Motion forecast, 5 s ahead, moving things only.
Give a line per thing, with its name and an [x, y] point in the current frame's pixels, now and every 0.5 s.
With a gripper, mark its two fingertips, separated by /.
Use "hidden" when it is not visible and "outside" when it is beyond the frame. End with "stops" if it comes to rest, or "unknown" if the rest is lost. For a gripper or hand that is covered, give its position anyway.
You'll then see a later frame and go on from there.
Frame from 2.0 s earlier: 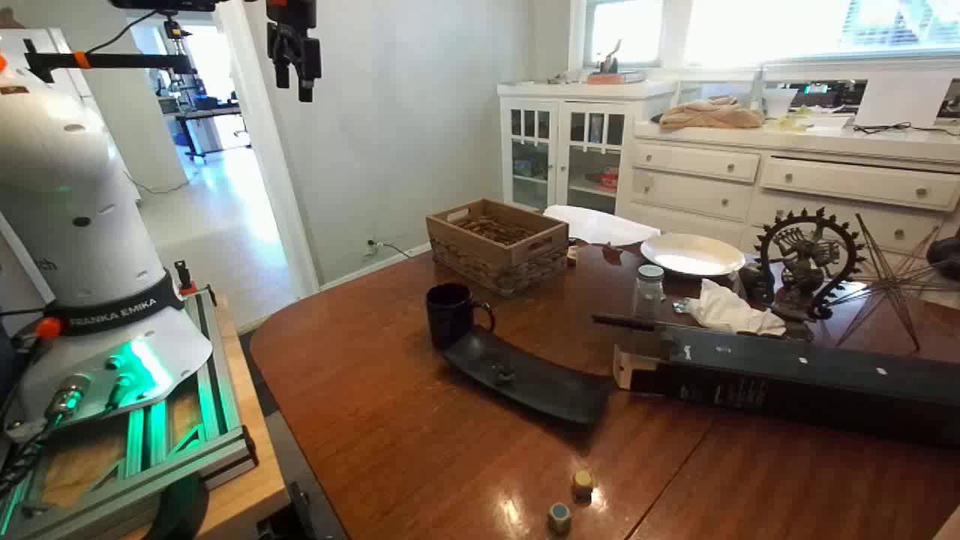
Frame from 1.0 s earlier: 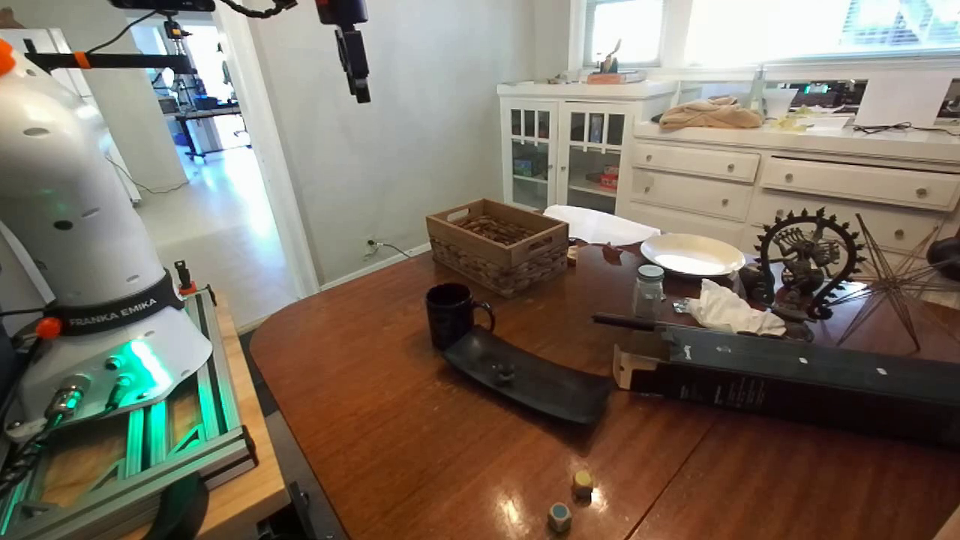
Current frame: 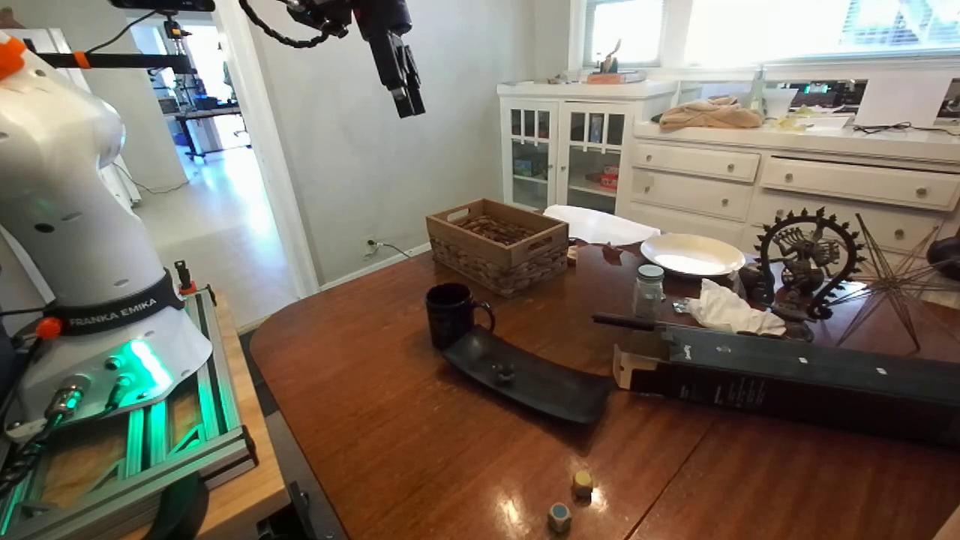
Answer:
gripper: [409, 116]/[420, 114] [411, 114]/[426, 113] [420, 118]/[450, 118] [415, 167]/[459, 159] [441, 188]/[475, 169] [435, 210]/[466, 183] [435, 213]/[469, 186] [473, 286]/[524, 255] [498, 319]/[549, 282] [503, 349]/[550, 303] [511, 394]/[542, 334]

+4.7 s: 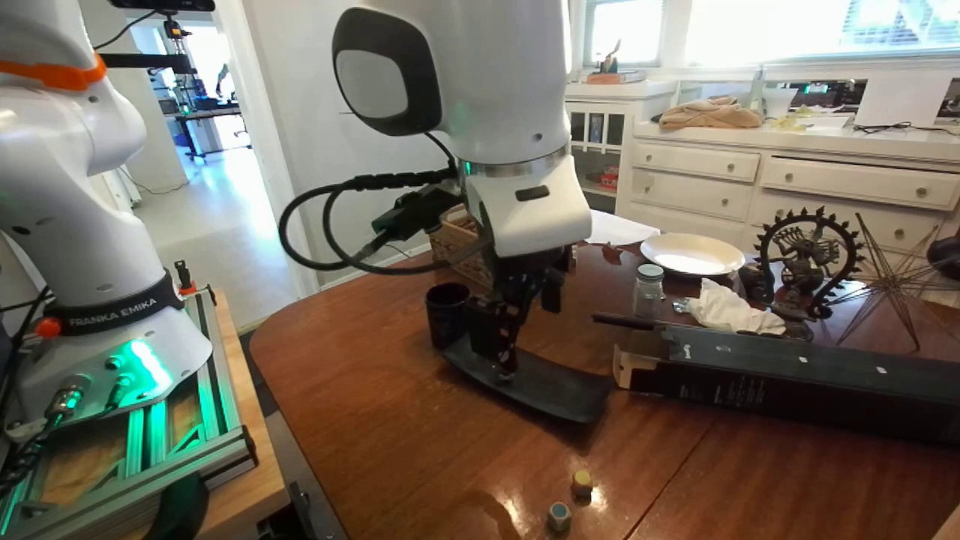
gripper: [508, 367]/[547, 314] [519, 416]/[544, 352] [520, 421]/[546, 357] [520, 456]/[550, 392] [523, 486]/[548, 418] [528, 517]/[547, 441] outside/[544, 469] outside/[541, 486] outside/[538, 488] outside/[549, 475] outside/[558, 493]

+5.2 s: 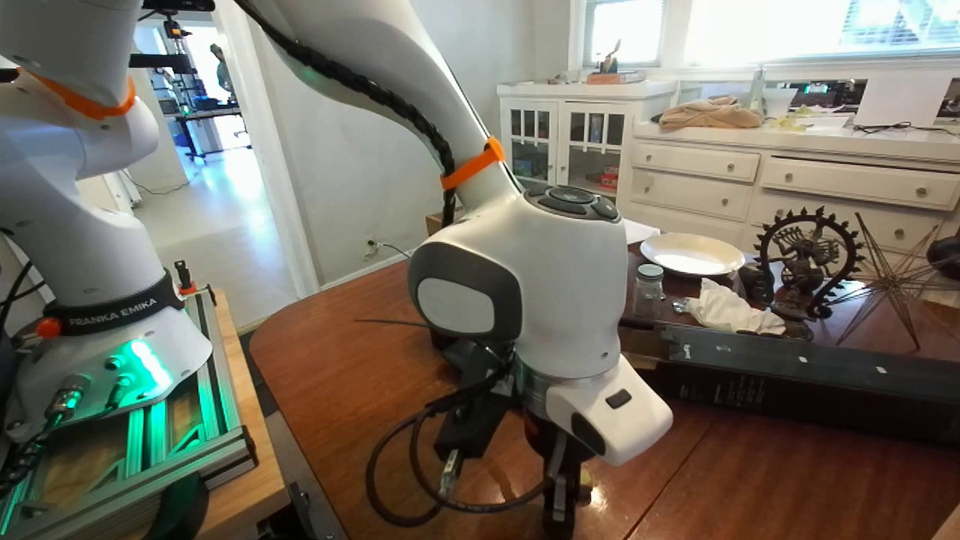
gripper: [559, 536]/[560, 506] [564, 532]/[565, 507] [586, 497]/[587, 473] [594, 477]/[595, 454] [594, 469]/[594, 447] [592, 468]/[592, 446] [590, 468]/[591, 447] [590, 469]/[590, 447] [589, 469]/[589, 448] [586, 472]/[587, 450] [585, 480]/[586, 443]

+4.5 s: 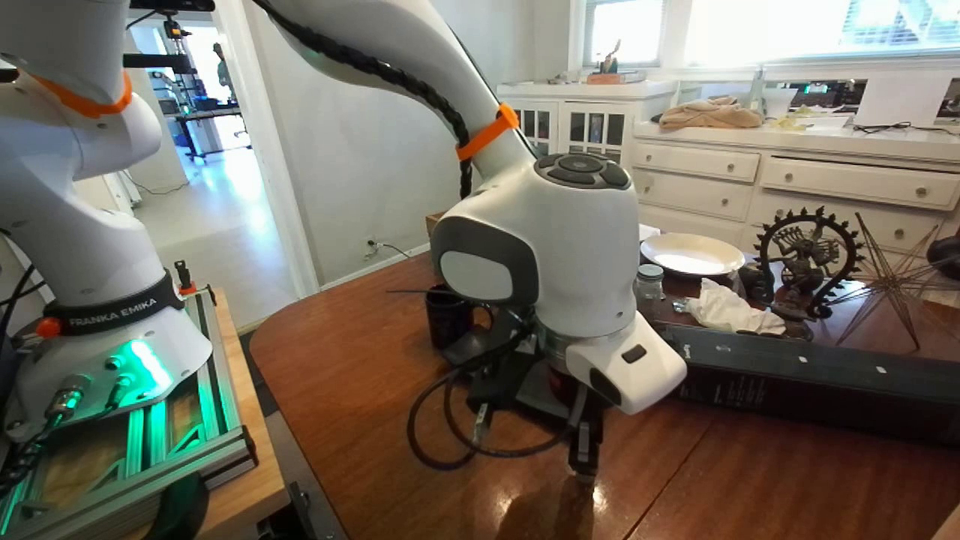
blue-topped wooden block: [582, 469] hidden hidden hidden hidden hidden [597, 454] stops
gripper: [586, 472]/[587, 450] [585, 481]/[586, 442] [582, 492]/[585, 426] [582, 493]/[585, 429] [582, 481]/[584, 453] [586, 467]/[586, 466] [586, 475]/[587, 454] [583, 488]/[586, 441] [585, 476]/[586, 466] [581, 499]/[583, 461] [576, 507]/[579, 456]

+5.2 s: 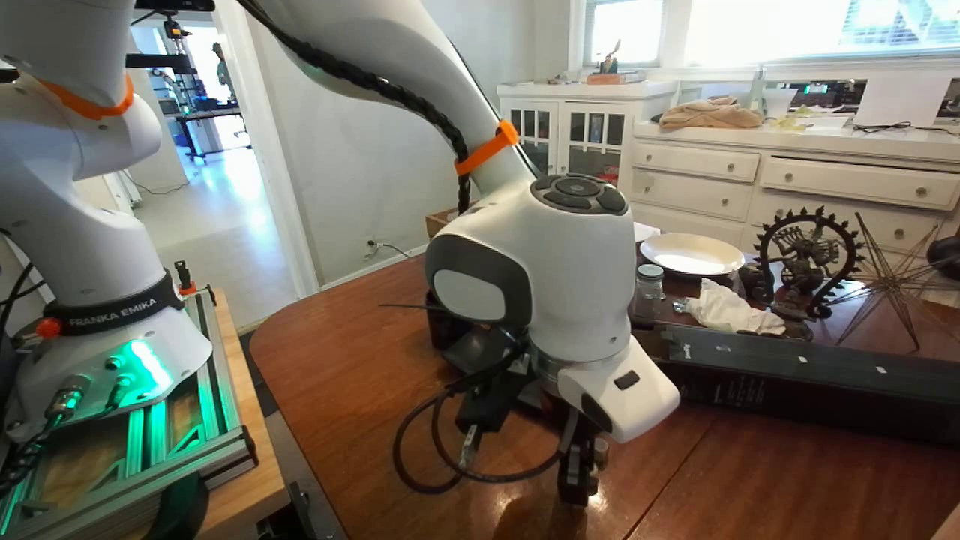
blue-topped wooden block: [597, 450] [597, 450] [601, 452] [607, 454] [629, 448] hidden hidden hidden hidden [629, 444] [629, 444]
gripper: [576, 502]/[579, 461] [574, 501]/[577, 458] [579, 508]/[582, 441] [592, 486]/[593, 450] [596, 491]/[596, 453] outside/[585, 489] outside/[586, 537] outside/[587, 534] [607, 458]/[606, 440] [621, 432]/[619, 415] [623, 428]/[621, 412]

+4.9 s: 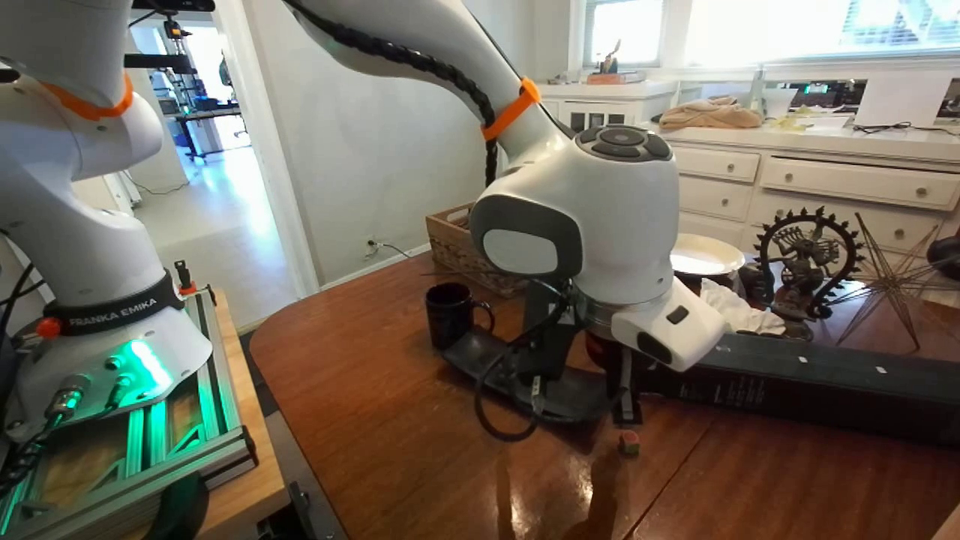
yellow-topped wooden block: hidden hidden [650, 402] [641, 409] [636, 417] [632, 424] [629, 431] [629, 436] hidden hidden hidden
gripper: [621, 428]/[619, 411] [634, 422]/[630, 407] [643, 413]/[639, 399] [640, 417]/[636, 403] [633, 426]/[631, 412] [631, 433]/[629, 419] [627, 440]/[625, 426] [625, 449]/[624, 433] stops

